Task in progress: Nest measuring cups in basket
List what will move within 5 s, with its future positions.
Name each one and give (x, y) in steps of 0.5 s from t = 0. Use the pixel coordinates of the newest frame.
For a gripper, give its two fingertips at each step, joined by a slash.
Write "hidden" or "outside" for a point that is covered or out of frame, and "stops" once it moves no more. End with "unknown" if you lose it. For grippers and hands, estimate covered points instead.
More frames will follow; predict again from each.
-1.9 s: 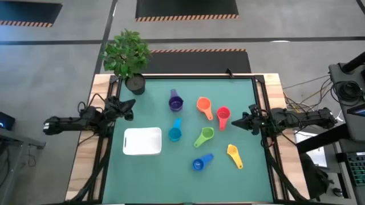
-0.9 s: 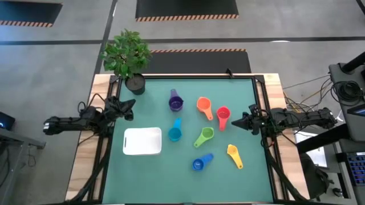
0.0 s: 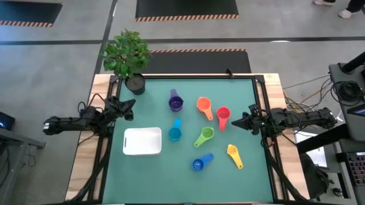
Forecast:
robot's left gripper: (135, 100)/(135, 100) (135, 100)/(135, 100) (135, 100)/(135, 100) (135, 100)/(135, 100) (135, 100)/(135, 100) (135, 100)/(135, 100) (135, 97)/(135, 97) (135, 101)/(135, 101) (138, 105)/(138, 105) (153, 111)/(153, 111) (167, 116)/(167, 116)
robot's right gripper: (229, 125)/(229, 125) (229, 125)/(229, 125) (229, 125)/(229, 125) (229, 125)/(229, 125) (232, 135)/(232, 135) (232, 140)/(232, 140) (228, 134)/(228, 134) (227, 131)/(227, 131) (220, 124)/(220, 124) (211, 122)/(211, 122) (211, 118)/(211, 118)

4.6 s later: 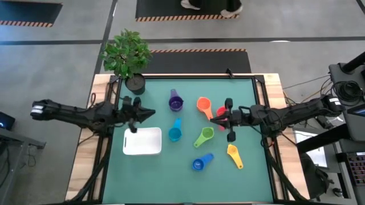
robot's left gripper: (156, 112)/(156, 112) (169, 118)/(169, 118) (173, 124)/(173, 124) (179, 116)/(179, 116) (179, 103)/(180, 106) (177, 101)/(182, 107) (178, 99)/(182, 105) (179, 104)/(183, 109) (180, 106)/(182, 108) (181, 107)/(181, 107) (182, 110)/(182, 110)
robot's right gripper: (210, 120)/(210, 120) (212, 117)/(212, 117) (215, 126)/(215, 126) (220, 129)/(220, 129) (224, 129)/(224, 129) stops

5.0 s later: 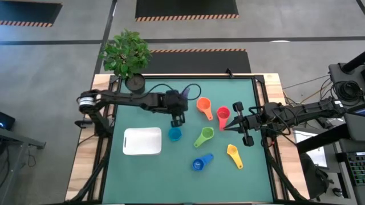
purple measuring cup: (181, 99) (177, 113) (164, 127) (153, 137) (153, 145) (157, 159) (167, 165) (176, 166) stops
robot's left gripper: (182, 110)/(182, 110) (171, 123)/(171, 123) (157, 137)/(157, 137) (136, 145)/(136, 145) (141, 150)/(141, 150) (145, 166)/(145, 166) (156, 170)/(156, 170) (165, 172)/(165, 172) stops

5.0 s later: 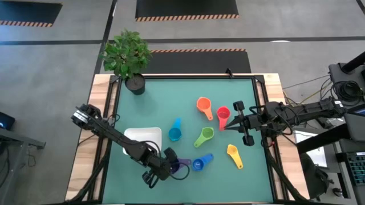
robot's left gripper: (167, 172)/(167, 173) (167, 173)/(166, 173) (167, 170)/(165, 173) (176, 154)/(174, 156) (193, 116)/(192, 119) (202, 110)/(199, 118) (203, 106)/(201, 113) (202, 106)/(200, 112) (200, 108)/(199, 112) stops

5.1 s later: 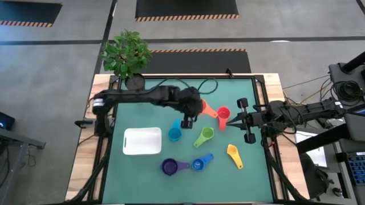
orange measuring cup: (205, 108) (191, 133) (183, 145) (177, 154) (173, 160) (173, 161) (173, 163) stops
robot's left gripper: (198, 114)/(198, 114) (185, 141)/(185, 141) (176, 163)/(176, 163) (172, 166)/(172, 166) (173, 169)/(173, 169) (172, 169)/(172, 169) (172, 170)/(172, 171) (172, 170)/(173, 171) (173, 170)/(174, 171) (171, 167)/(174, 172) (177, 162)/(177, 162)

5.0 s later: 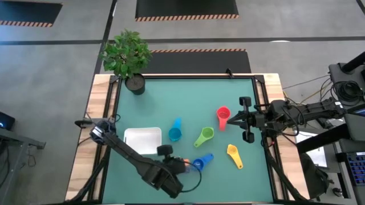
robot's left gripper: (177, 162)/(177, 162) (184, 153)/(184, 153) (185, 156)/(185, 156) (185, 157)/(185, 157) (185, 155)/(185, 155) (184, 160)/(184, 160) (183, 162)/(183, 162) (175, 175)/(175, 175) (171, 179)/(171, 179) (176, 183)/(176, 183) (178, 184)/(178, 184)
robot's right gripper: (227, 122)/(227, 122) (227, 123)/(227, 123) (226, 123)/(226, 123) (226, 124)/(226, 124) (226, 124)/(226, 124) (226, 124)/(226, 124) (226, 124)/(226, 124) (220, 134)/(220, 134) (207, 148)/(207, 148) (199, 156)/(199, 156) (193, 158)/(193, 158)

